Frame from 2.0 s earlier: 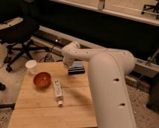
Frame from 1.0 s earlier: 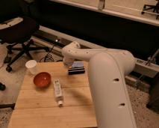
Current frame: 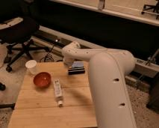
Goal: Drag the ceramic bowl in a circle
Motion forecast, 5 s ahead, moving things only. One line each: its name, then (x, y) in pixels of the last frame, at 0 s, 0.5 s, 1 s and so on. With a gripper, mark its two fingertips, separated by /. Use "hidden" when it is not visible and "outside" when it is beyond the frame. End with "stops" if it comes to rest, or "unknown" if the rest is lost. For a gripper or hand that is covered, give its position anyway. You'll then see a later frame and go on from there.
robot's right gripper: (64, 69)/(66, 66) (64, 69)/(66, 66) (62, 68)/(64, 64) (54, 70)/(55, 65) (54, 72)/(52, 68) (55, 73)/(53, 68) (53, 73)/(50, 69) (54, 72)/(49, 69) (58, 68)/(51, 67) (62, 64)/(47, 60) (59, 77)/(43, 72)

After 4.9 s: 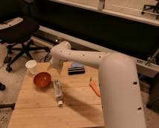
red ceramic bowl: (42, 80) (42, 80) (42, 80) (42, 80) (42, 77) (44, 70) (52, 68) (58, 68) (65, 71) (63, 77) (58, 84)
plastic bottle with white label: (58, 92) (58, 92) (58, 92) (58, 92) (58, 92) (58, 92) (58, 92) (58, 92) (58, 92) (55, 95) (51, 98)
robot's right gripper: (59, 74)/(44, 69) (57, 81)/(41, 77) (54, 76)/(39, 74) (53, 77)/(42, 77) (49, 76)/(47, 76) (51, 71)/(50, 71) (59, 68)/(58, 68) (64, 69)/(63, 69) (71, 72)/(70, 72) (75, 80)/(74, 80) (68, 87)/(67, 87)

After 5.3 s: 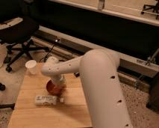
red ceramic bowl: (55, 87) (46, 86) (44, 80) (44, 73) (46, 66) (58, 65) (67, 67) (68, 75) (63, 82) (54, 87) (44, 86)
white paper cup: (32, 67) (32, 67) (33, 65) (35, 62) (36, 60) hidden hidden hidden hidden hidden hidden
robot's right gripper: (63, 88)/(62, 88) (53, 86)/(52, 87) (46, 81)/(45, 81) (45, 71)/(44, 71) (52, 65)/(51, 65) (64, 64)/(63, 64) (73, 68)/(72, 68) (75, 79)/(74, 78) (68, 86)/(67, 86) (59, 90)/(58, 90) (49, 87)/(48, 87)

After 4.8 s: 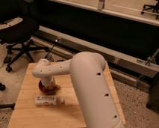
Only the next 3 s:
red ceramic bowl: (48, 87) (39, 84) (35, 81) (34, 72) (46, 70) (58, 67) (65, 66)
robot's right gripper: (52, 89)/(51, 89) (47, 85)/(46, 85) (43, 81)/(42, 81) (41, 73)/(41, 73) (51, 65)/(51, 65) (63, 63)/(62, 63) (76, 69)/(75, 68)

